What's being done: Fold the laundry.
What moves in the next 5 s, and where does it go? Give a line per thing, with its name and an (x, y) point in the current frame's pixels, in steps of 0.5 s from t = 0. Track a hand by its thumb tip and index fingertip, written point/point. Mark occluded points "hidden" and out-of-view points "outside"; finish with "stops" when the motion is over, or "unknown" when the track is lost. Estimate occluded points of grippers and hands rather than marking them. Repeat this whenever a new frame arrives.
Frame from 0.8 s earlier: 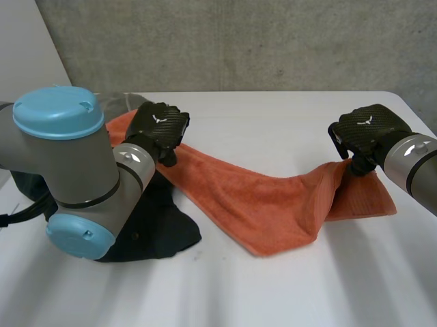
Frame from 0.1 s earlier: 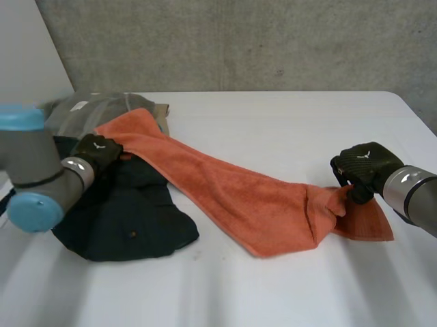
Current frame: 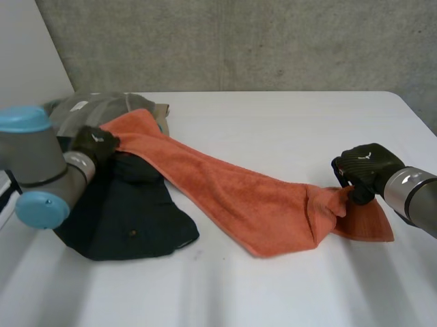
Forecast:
orange towel: (249, 195) (251, 195) (251, 183) (243, 186) (234, 190) (227, 193) (225, 192) (221, 177) (235, 120) (249, 63) (248, 126)
black garment: (109, 200) (55, 99) (60, 134) stops
left black-gloved robot hand: (111, 153)/(118, 143) outside (106, 95)/(125, 45) (119, 121)/(137, 67) (132, 146)/(149, 89) (145, 171)/(163, 117) (158, 186)/(183, 158) (164, 166)/(180, 145) (151, 119)/(161, 98) (139, 71)/(143, 51) (136, 126)/(153, 93)
right black-gloved robot hand: (352, 198)/(345, 186) (354, 197)/(347, 185) (339, 133)/(330, 119) (334, 142)/(323, 113) (330, 150)/(316, 108) (322, 169)/(306, 119) (309, 210)/(291, 181) (319, 169)/(307, 152) (345, 113)/(334, 99) (370, 56)/(361, 45) (360, 151)/(332, 118)

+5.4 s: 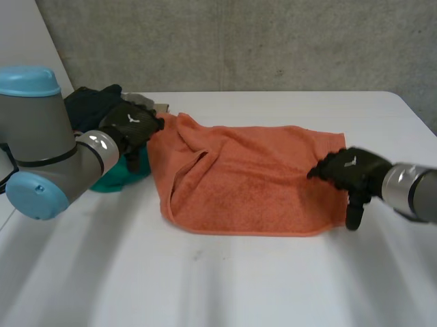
orange towel: (247, 177) (247, 176) (246, 175) (246, 174) (247, 174) (249, 175) (251, 174) (258, 165) (265, 155) (259, 46) (270, 169)
left black-gloved robot hand: (134, 170)/(162, 126) (146, 174)/(174, 140) (159, 178)/(186, 153) (171, 183)/(197, 167) (173, 185)/(196, 170) (175, 186)/(195, 173) (172, 180)/(189, 166) (150, 139)/(163, 122) (128, 97)/(137, 78) outside (144, 193)/(157, 174)
right black-gloved robot hand: (352, 228)/(309, 176) (350, 219)/(317, 178) (348, 211)/(325, 181) (345, 202)/(333, 184) (346, 205)/(334, 189) (347, 208)/(336, 194) (353, 201)/(341, 189) (374, 159)/(362, 145) (396, 117)/(383, 102) outside (396, 193)/(383, 178)

